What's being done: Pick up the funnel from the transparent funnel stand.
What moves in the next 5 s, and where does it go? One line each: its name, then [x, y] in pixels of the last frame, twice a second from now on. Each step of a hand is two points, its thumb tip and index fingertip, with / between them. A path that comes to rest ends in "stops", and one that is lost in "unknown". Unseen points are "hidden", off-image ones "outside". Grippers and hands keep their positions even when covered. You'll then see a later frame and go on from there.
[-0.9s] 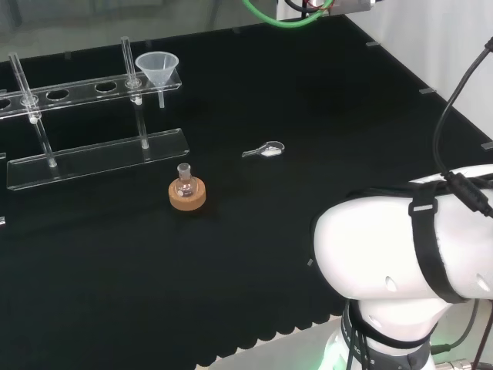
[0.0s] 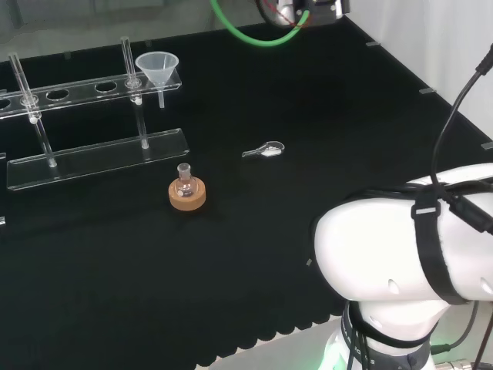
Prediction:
robot hand: outside outside outside [178, 3]/[195, 0] [167, 5]/[184, 0] [153, 6]/[169, 0] [143, 35]/[156, 8] [136, 58]/[147, 32] [132, 71]/[144, 45] [132, 77]/[145, 52] [135, 82]/[149, 56]

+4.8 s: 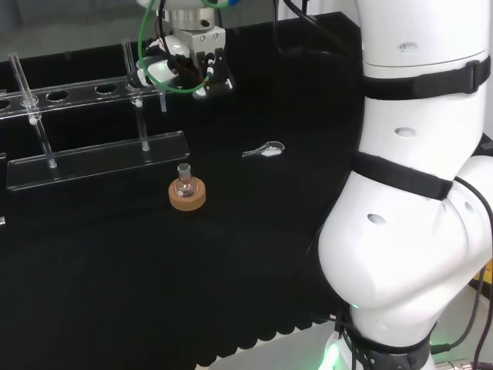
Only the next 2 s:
translucent plastic funnel: [160, 76] [161, 80] [162, 70] [162, 49] [168, 11]
robot hand: [132, 81]/[145, 56] [140, 83]/[154, 56] [141, 78]/[158, 49] [140, 61]/[156, 34] [140, 17]/[157, 6]

